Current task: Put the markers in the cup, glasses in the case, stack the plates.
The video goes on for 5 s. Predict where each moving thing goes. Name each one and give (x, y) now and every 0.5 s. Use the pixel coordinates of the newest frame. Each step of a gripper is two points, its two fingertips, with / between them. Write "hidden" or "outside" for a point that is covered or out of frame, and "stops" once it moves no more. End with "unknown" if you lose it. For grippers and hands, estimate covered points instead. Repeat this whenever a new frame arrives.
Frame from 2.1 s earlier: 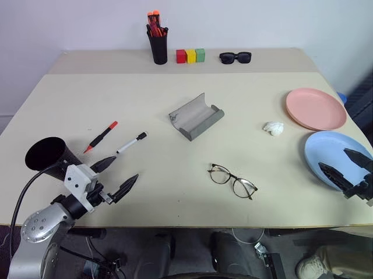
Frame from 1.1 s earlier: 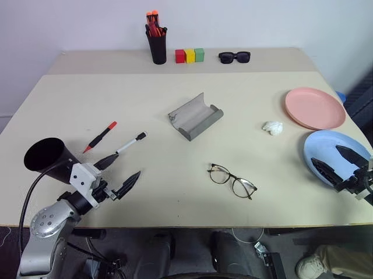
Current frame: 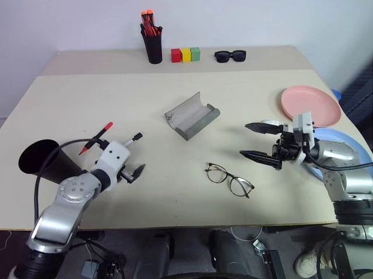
white marker with black cap: (128, 142) (128, 142) (128, 142) (128, 142) (128, 142) (128, 142) (128, 142) (131, 144) (142, 143) (137, 115) (93, 56)
left gripper: (121, 152)/(145, 164) (115, 144)/(141, 153) (113, 139)/(140, 150) (114, 136)/(140, 149) (115, 133)/(140, 148) (115, 133)/(139, 148) (122, 136)/(147, 152) (128, 137)/(145, 148) (145, 136)/(149, 139) (137, 106)/(141, 108) (88, 44)/(94, 45)
right gripper: (245, 126)/(240, 152) (235, 121)/(231, 149) (233, 120)/(229, 147) (230, 120)/(226, 147) (227, 119)/(223, 146) (226, 119)/(221, 146) (229, 121)/(224, 148) (231, 122)/(227, 149) (235, 125)/(230, 151) (233, 125)/(228, 150) (224, 121)/(220, 146)

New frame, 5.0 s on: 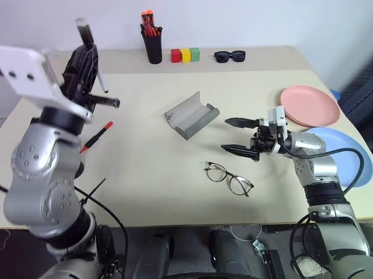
white marker with black cap: (93, 56) (24, 119) (17, 128) (21, 128) (24, 127) (32, 129) (35, 130) (39, 134) (46, 148) hidden hidden
left gripper: (88, 44)/(94, 45) (15, 109)/(21, 109) (7, 119)/(13, 119) (11, 120)/(17, 119) (15, 120)/(20, 119) (24, 124)/(30, 122) (27, 125)/(33, 123) (26, 127)/(39, 122) (14, 131)/(57, 119) (13, 117)/(58, 104) (15, 52)/(68, 41)
right gripper: (224, 121)/(220, 146) (216, 124)/(215, 151) (212, 122)/(212, 149) (210, 121)/(210, 148) (207, 120)/(207, 147) stops

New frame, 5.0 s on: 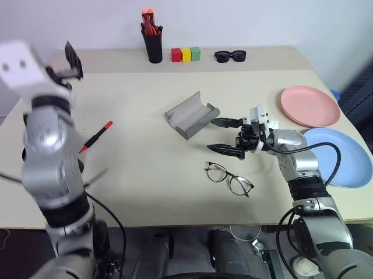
red and black marker: (96, 138) (93, 137) (88, 138) (88, 138) (90, 137) (90, 138) (91, 139) (91, 141) (96, 139) (96, 141) (105, 138)
left gripper: (15, 52)/(68, 41) (66, 70)/(106, 74) (74, 90)/(109, 97) (71, 107)/(105, 114) (75, 123)/(105, 131) (84, 127)/(113, 136) (90, 129)/(119, 139) (89, 127)/(118, 137) (90, 126)/(109, 139) (103, 134)/(110, 141) (109, 126)/(114, 131)
right gripper: (210, 121)/(207, 146) (209, 120)/(205, 144) (211, 122)/(207, 146) (212, 124)/(207, 147) (210, 122)/(205, 146) (212, 121)/(206, 145) (213, 121)/(207, 145) (216, 121)/(209, 145) (216, 118)/(209, 143) (218, 119)/(211, 143) (220, 118)/(212, 142)

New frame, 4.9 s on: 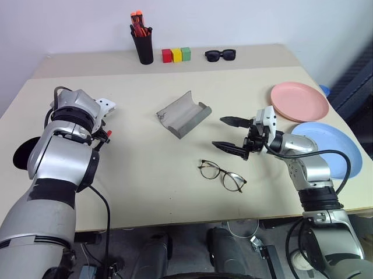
red and black marker: (99, 147) (131, 101) (91, 59) (48, 49) (0, 113) (2, 138) (12, 138) (36, 157) (60, 155) hidden (57, 157)
left gripper: (104, 137)/(109, 142) (132, 85)/(136, 90) (84, 38)/(90, 40) (34, 22)/(41, 22) (0, 96)/(0, 94) (0, 129)/(0, 127) (0, 129)/(0, 127) (0, 138)/(11, 120) (0, 93)/(43, 81) (114, 78)/(150, 87) (171, 109)/(194, 123)
right gripper: (220, 119)/(212, 142) (220, 116)/(212, 139) (218, 116)/(213, 140) (215, 116)/(214, 142) (213, 120)/(215, 146) (213, 118)/(213, 144) (212, 121)/(213, 149) (210, 120)/(211, 148) (213, 110)/(207, 135) (240, 110)/(225, 128) (252, 113)/(235, 131)

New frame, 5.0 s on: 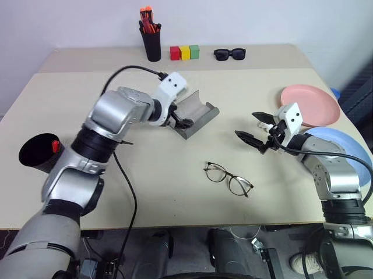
gray glasses case: (191, 116) (193, 115) (196, 113) (186, 116) (186, 125) (186, 134) stops
left gripper: (171, 109)/(194, 123) (179, 122)/(197, 136) (186, 125)/(192, 130) (174, 126)/(177, 132) (175, 131)/(177, 144) (176, 137)/(178, 155) (189, 103)/(200, 125) (173, 127)/(184, 152) (169, 155)/(178, 185) (167, 163)/(171, 195) (169, 164)/(173, 196)
right gripper: (252, 113)/(235, 131) (251, 119)/(234, 138) (251, 120)/(234, 139) (252, 120)/(234, 140) (252, 132)/(237, 153) (252, 144)/(239, 165) (253, 149)/(241, 170) (249, 153)/(238, 177) (235, 166)/(231, 189) (234, 163)/(230, 187) (237, 168)/(236, 191)

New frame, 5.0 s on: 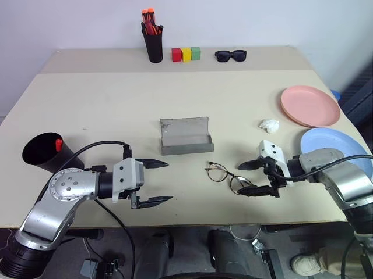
red and black marker: (59, 156) (59, 156) (59, 156) (59, 156) (59, 156) (58, 157) (57, 157) (57, 158) (54, 159) stops
round-framed eyeglasses: (229, 178) (227, 179) (225, 179) (225, 179) (245, 159) (221, 146) (198, 133) (184, 130) (184, 134) (186, 144) (184, 144)
left gripper: (169, 164)/(173, 196) (170, 164)/(174, 196) (171, 163)/(175, 195) (173, 163)/(177, 195) (175, 163)/(180, 194) (174, 164)/(181, 195) (173, 165)/(181, 196) (173, 166)/(181, 196) (173, 165)/(181, 195) (173, 166)/(182, 196) (173, 159)/(184, 188)
right gripper: (237, 168)/(236, 191) (232, 173)/(231, 186) (228, 177)/(227, 181) (228, 176)/(228, 181) (248, 158)/(248, 161) (225, 145)/(225, 148) (202, 132)/(202, 135) (188, 129)/(189, 133) (188, 134)/(189, 137) (191, 138)/(192, 146) (195, 116)/(192, 139)

